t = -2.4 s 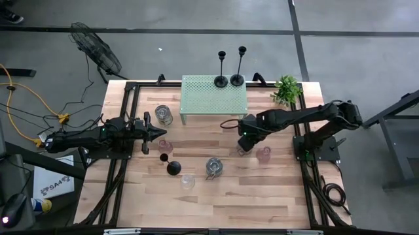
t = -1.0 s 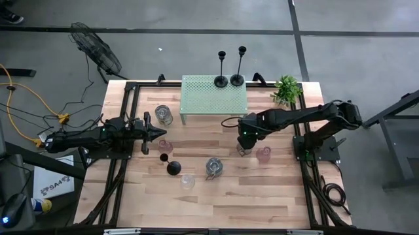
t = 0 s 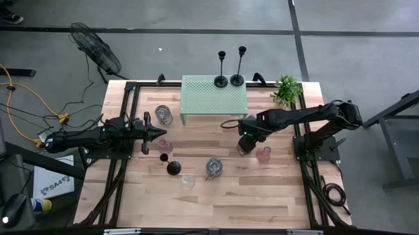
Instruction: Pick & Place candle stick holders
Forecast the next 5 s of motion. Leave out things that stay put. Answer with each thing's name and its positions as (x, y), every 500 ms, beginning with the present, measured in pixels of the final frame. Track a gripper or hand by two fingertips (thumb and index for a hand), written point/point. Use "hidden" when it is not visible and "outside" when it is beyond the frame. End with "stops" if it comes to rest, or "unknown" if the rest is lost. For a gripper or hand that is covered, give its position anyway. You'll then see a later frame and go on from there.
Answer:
robot's right gripper: (249, 144)/(257, 137) (246, 147)/(257, 139) (243, 145)/(254, 136) (241, 148)/(251, 139) (242, 148)/(253, 140) (242, 148)/(253, 141) (245, 145)/(256, 138) (243, 147)/(254, 139) (242, 149)/(252, 140) (236, 156)/(244, 145) (239, 151)/(248, 140)

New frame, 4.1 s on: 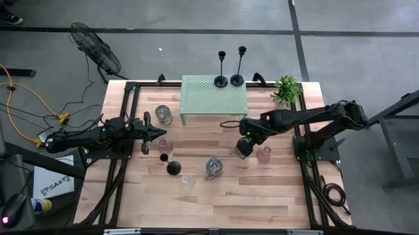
glass jar candle holder with wire handle: (244, 148) hidden hidden hidden hidden hidden hidden (244, 149) (244, 149) (244, 146) (245, 139)
robot's right gripper: (242, 150)/(252, 140) (237, 156)/(244, 145) (240, 151)/(248, 140) (240, 151)/(250, 140) (242, 150)/(252, 138) (240, 150)/(251, 138) (239, 150)/(251, 138) (239, 151)/(251, 140) (240, 152)/(251, 141) (240, 151)/(250, 141) (242, 145)/(252, 135)

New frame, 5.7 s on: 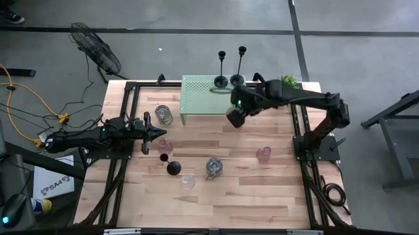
glass jar candle holder with wire handle: hidden (243, 99) (239, 93) (240, 91) stops
robot's right gripper: (235, 116)/(247, 107) (236, 100)/(248, 92) (232, 92)/(244, 86) (236, 92)/(249, 86) (235, 92)/(248, 86) (234, 92)/(247, 86) (234, 92)/(246, 86) (233, 92)/(245, 86) stops

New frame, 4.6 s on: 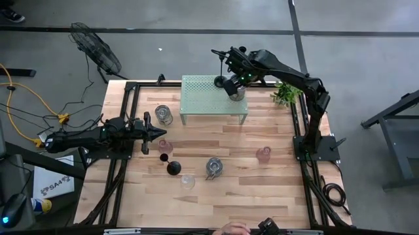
robot's right gripper: (232, 91)/(246, 83) (231, 90)/(245, 83) (230, 90)/(244, 82) (230, 89)/(244, 81) (232, 87)/(246, 78) (245, 102)/(260, 90) (250, 134)/(262, 122) (254, 140)/(265, 127) (251, 137)/(263, 125) stops

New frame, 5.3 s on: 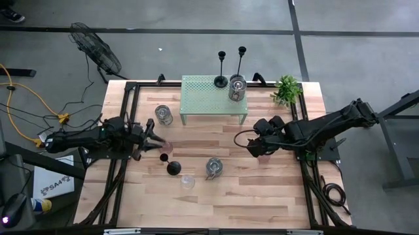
black candlestick holder: (170, 164) (170, 164) (170, 164) (170, 164) (170, 164) (170, 164) (170, 164) (171, 158) (174, 128) (176, 99) (188, 85)
robot's left gripper: (164, 142)/(163, 147) (163, 148)/(160, 152) (167, 152)/(165, 157) (169, 154)/(165, 162) (171, 157)/(166, 164) (171, 158)/(167, 164) (169, 161)/(168, 162) (171, 158)/(171, 158) (177, 126)/(177, 127) (172, 93)/(172, 93) (192, 75)/(192, 75)

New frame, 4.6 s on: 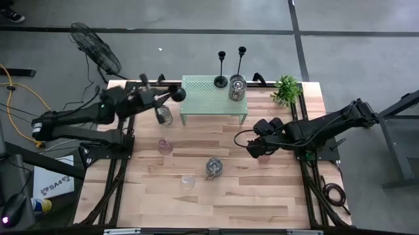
black candlestick holder: (177, 93) (191, 83) (205, 73) (204, 68) (207, 69) stops
hand on the left: outside outside (184, 232)/(164, 232) (183, 233)/(167, 229) (179, 234)/(171, 229) (179, 234)/(171, 229) (179, 234)/(172, 228) (179, 234)/(173, 228) (179, 234)/(174, 228) (179, 234)/(173, 226) (178, 233)/(172, 223)
robot's left gripper: (176, 89)/(176, 89) (195, 72)/(195, 72) (206, 66)/(206, 66) (205, 59)/(205, 59) (208, 59)/(208, 59) (206, 59)/(206, 59) (206, 59)/(206, 59) (206, 59)/(206, 59) (207, 60)/(207, 60) (207, 61)/(208, 61) (206, 58)/(209, 65)

